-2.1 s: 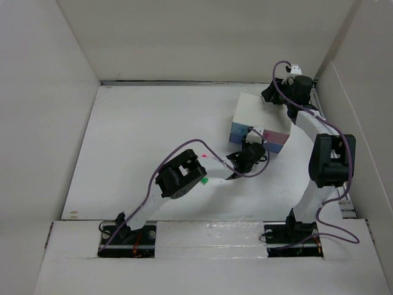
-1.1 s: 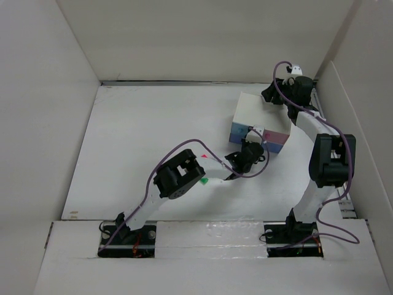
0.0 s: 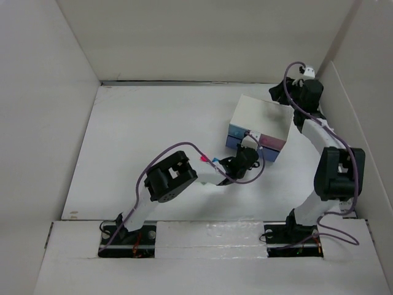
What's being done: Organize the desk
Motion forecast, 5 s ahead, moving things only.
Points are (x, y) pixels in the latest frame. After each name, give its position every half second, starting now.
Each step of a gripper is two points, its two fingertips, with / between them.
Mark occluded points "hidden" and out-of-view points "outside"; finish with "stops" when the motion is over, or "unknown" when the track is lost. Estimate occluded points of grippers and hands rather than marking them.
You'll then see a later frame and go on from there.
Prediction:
white drawer cabinet: (260, 125) (259, 117) (259, 117) (259, 116) (261, 107) (260, 101) stops
wide blue drawer: (254, 139) (254, 132) (254, 132) (253, 132) (251, 132) (248, 129) (250, 128) stops
blue-capped highlighter: (223, 165) hidden hidden hidden hidden hidden hidden hidden (223, 165) (225, 164) (229, 152)
robot's left gripper: (249, 149)/(253, 150) (250, 140)/(253, 142) (249, 141)/(253, 142) (249, 141)/(252, 142) (247, 143)/(250, 144) (244, 140)/(248, 141) (238, 139)/(251, 142) (224, 131)/(235, 131) (178, 130)/(183, 129) (179, 140)/(184, 139) (170, 139)/(175, 139)
robot's right gripper: (270, 89)/(276, 90) (263, 117)/(263, 117) (260, 123)/(260, 123) (254, 127)/(254, 127) (253, 115)/(253, 115) (252, 109)/(252, 109) (249, 109)/(254, 110) (238, 105)/(253, 104) (228, 161)/(238, 157) (222, 169)/(232, 164) (225, 166)/(228, 164)

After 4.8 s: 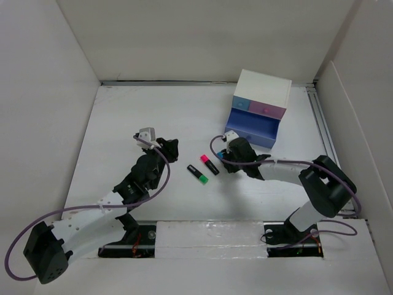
blue-capped highlighter: (228, 160) (230, 134) (250, 120) hidden (245, 130) (245, 130) hidden hidden (244, 130) stops
pink-capped highlighter: (209, 165) (209, 165) (209, 165) (209, 165) (209, 165) (216, 156) (236, 126) (257, 123) (264, 125) (264, 125) hidden
robot's left gripper: (171, 139)/(176, 139) (171, 139)/(175, 138) (171, 139)/(175, 139) (171, 140)/(175, 139) (171, 140)/(175, 139) (171, 140)/(175, 139) (171, 140)/(175, 139) (172, 140)/(176, 139) (168, 139)/(172, 138) (162, 139)/(168, 138) (166, 141)/(173, 140)
robot's right gripper: (226, 165)/(229, 164) (229, 140)/(233, 139) (246, 126)/(251, 125) (240, 127)/(241, 126) (206, 166)/(215, 159) (209, 165)/(212, 163) (232, 129)/(236, 128) (236, 124)/(247, 122) (196, 174)/(207, 165) (199, 170)/(202, 167) (243, 121)/(247, 121)

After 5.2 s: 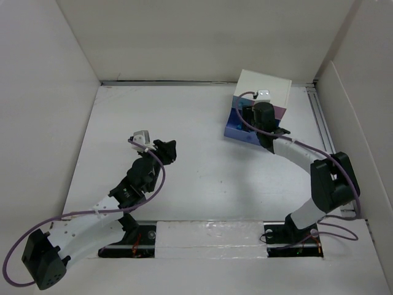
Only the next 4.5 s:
wide blue drawer: (252, 128) (252, 128) (252, 128) (252, 128) (252, 126) (253, 122) (255, 117) (258, 109) stops
robot's left gripper: (165, 142)/(174, 140) (169, 144)/(181, 143) (172, 144)/(184, 143) (175, 144)/(186, 144) stops
robot's right gripper: (243, 119)/(257, 118) (237, 144)/(237, 144) (238, 153)/(251, 153) (241, 148)/(247, 149) (245, 140)/(246, 140) (251, 129)/(251, 129) (261, 127)/(262, 127) (260, 118)/(262, 120) (256, 115)/(265, 122) (236, 119)/(250, 121)

